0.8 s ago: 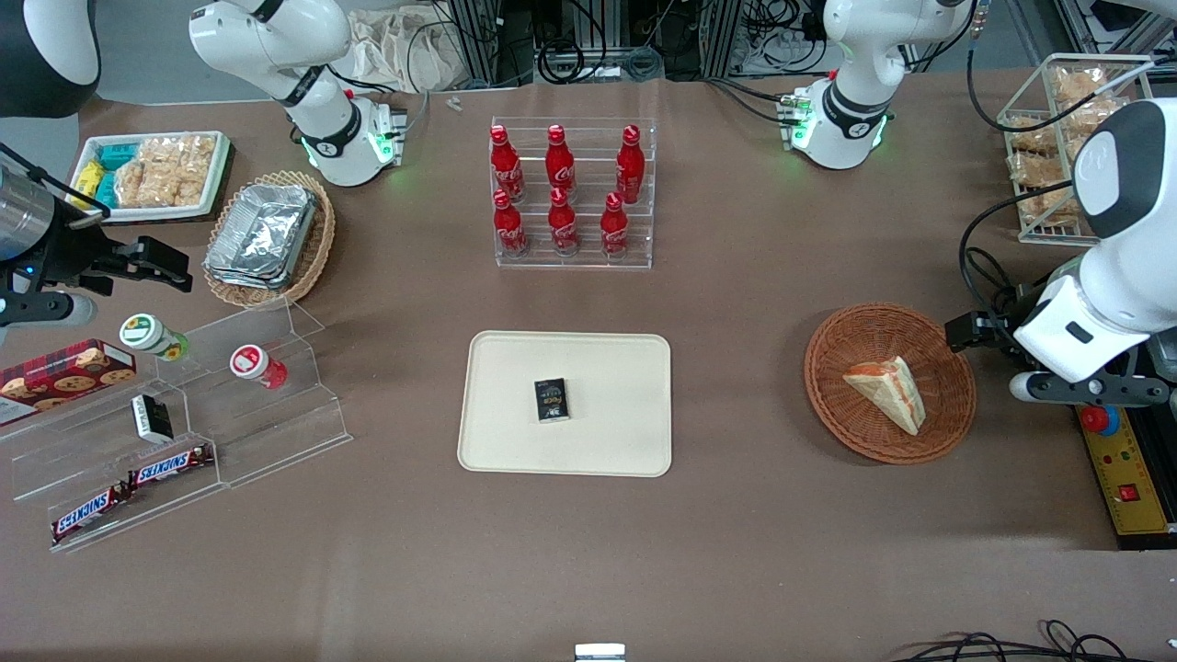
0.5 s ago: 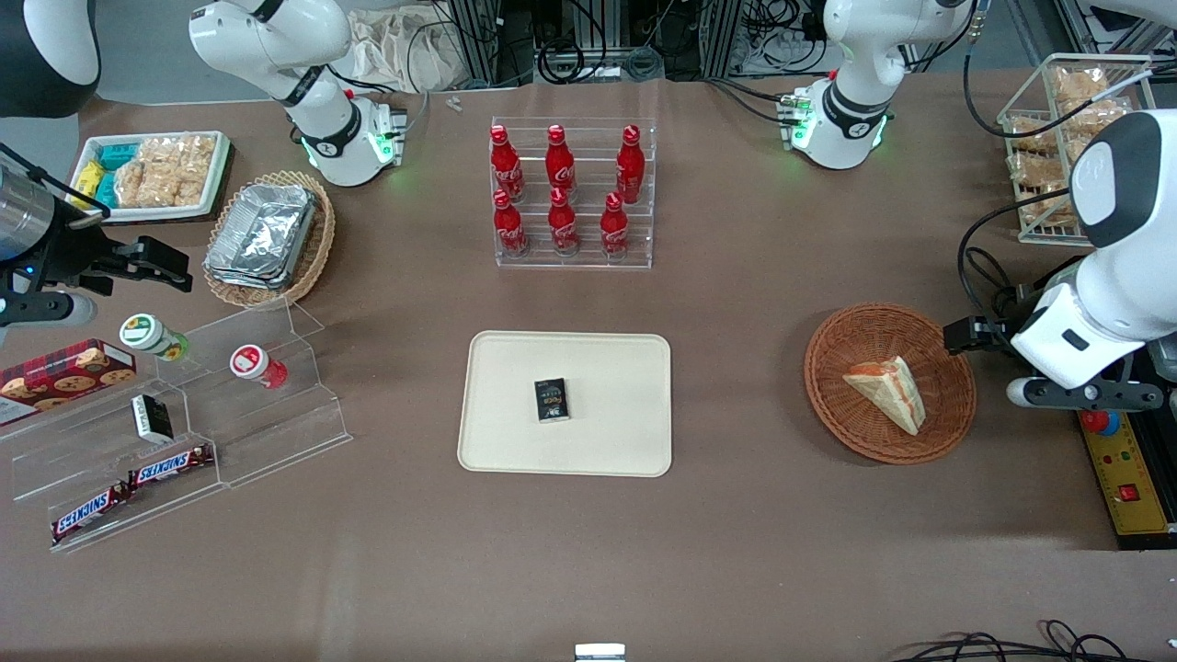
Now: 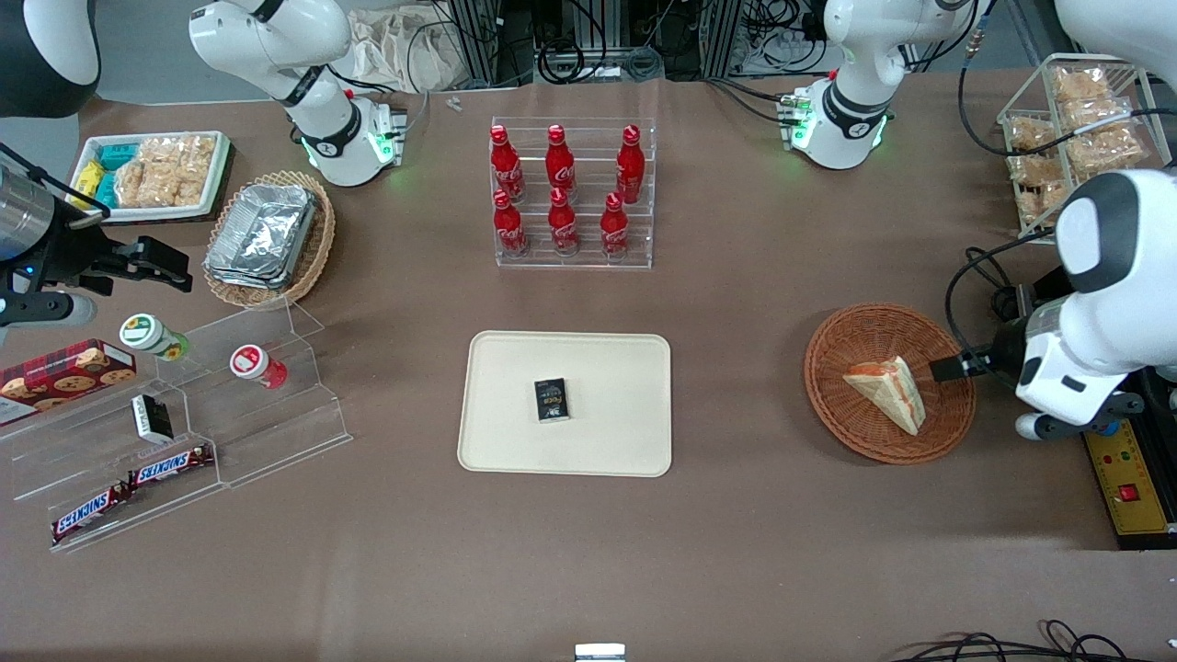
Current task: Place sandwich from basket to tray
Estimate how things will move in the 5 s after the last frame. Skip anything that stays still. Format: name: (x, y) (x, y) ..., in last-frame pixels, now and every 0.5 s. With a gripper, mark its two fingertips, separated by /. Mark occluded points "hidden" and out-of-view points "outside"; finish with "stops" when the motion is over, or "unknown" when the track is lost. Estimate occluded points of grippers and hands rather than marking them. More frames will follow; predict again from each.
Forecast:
triangular wrapped sandwich: (888, 392) (888, 392) (888, 392) (888, 392) (888, 392) (888, 392) (906, 373) (896, 374) hidden hidden hidden
gripper: (936, 381)/(992, 362) (920, 410)/(951, 369) (903, 400)/(929, 358) (895, 394)/(920, 354) (893, 406)/(915, 365) (887, 402)/(901, 373) (904, 380)/(914, 365) (899, 370)/(910, 362) (764, 382)/(774, 379) (652, 408)/(661, 405) (631, 414)/(648, 410)

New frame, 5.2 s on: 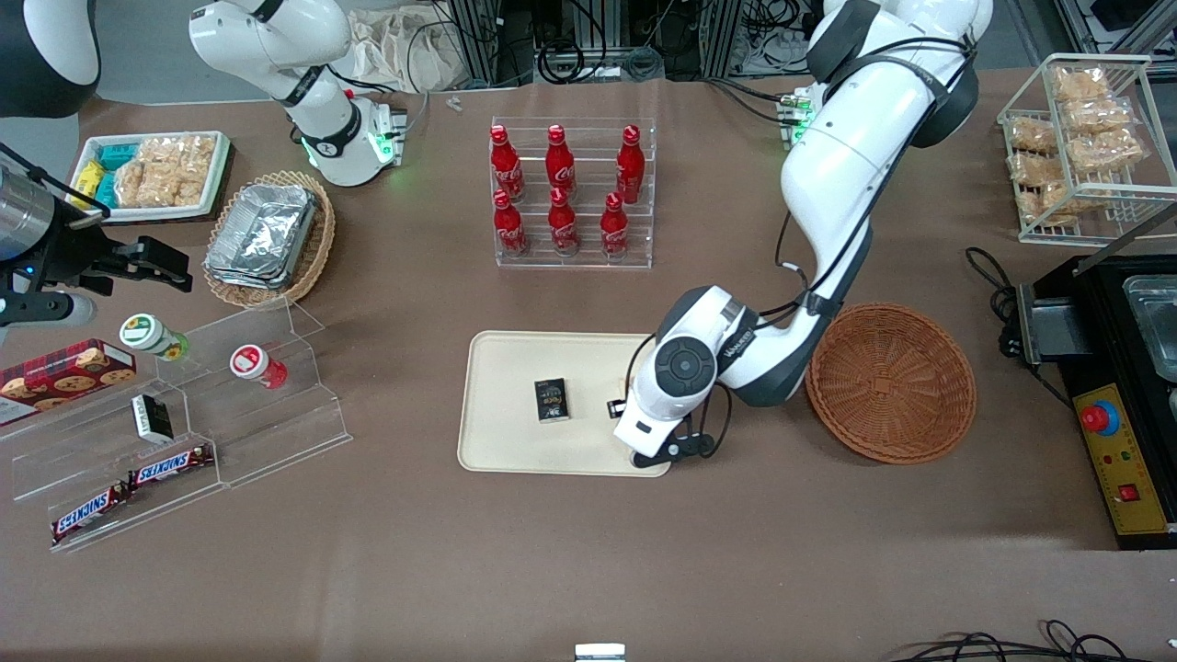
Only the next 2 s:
gripper: (629, 421)/(663, 411) (697, 399)/(750, 377) (838, 352)/(895, 328) (929, 311)/(995, 297) (919, 312)/(987, 303)

